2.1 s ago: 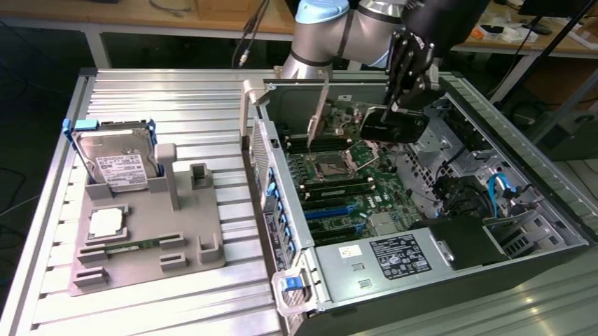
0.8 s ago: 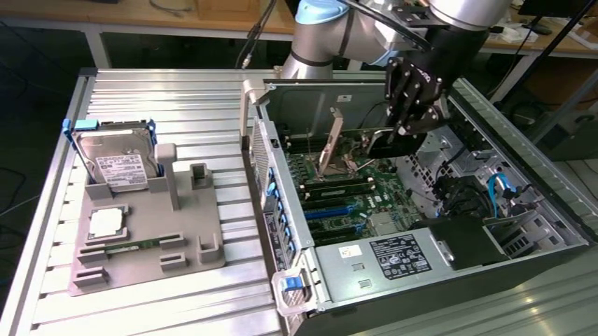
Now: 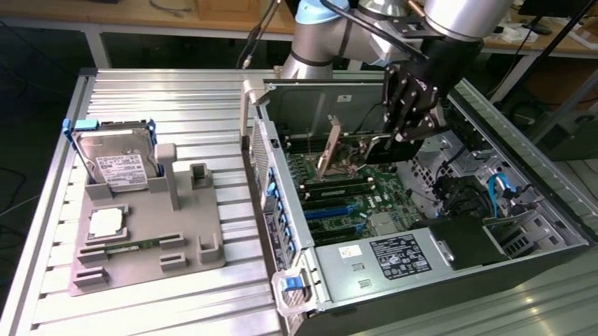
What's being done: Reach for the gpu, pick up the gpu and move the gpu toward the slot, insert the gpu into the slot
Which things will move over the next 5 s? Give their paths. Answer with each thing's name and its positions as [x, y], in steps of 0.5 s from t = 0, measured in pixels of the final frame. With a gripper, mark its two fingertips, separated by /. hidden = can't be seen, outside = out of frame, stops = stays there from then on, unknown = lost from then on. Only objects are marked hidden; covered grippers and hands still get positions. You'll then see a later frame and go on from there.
graphics card: [365, 154] [362, 157] [358, 160] [354, 163] [350, 166] [348, 168] [346, 170] [344, 172] [342, 174] [340, 177] [339, 179]
gripper: [386, 137]/[391, 145] [380, 142]/[384, 150] [374, 147]/[378, 155] [372, 150]/[376, 158] [368, 152]/[372, 161] [363, 156]/[367, 164] [362, 158]/[365, 166] [360, 159]/[364, 167] [359, 162]/[363, 170] [358, 166]/[362, 174] [356, 169]/[359, 177]

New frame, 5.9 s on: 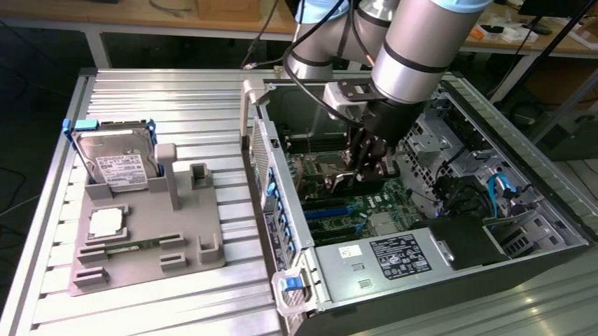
graphics card: [335, 183] [334, 186] [334, 189] [332, 191] [331, 193] [329, 195] stops
gripper: [352, 173]/[355, 182] [350, 176]/[353, 185] [349, 180]/[353, 188] [348, 182]/[352, 191] [345, 184]/[348, 192] [342, 185]/[345, 194] [341, 186]/[345, 194] stops

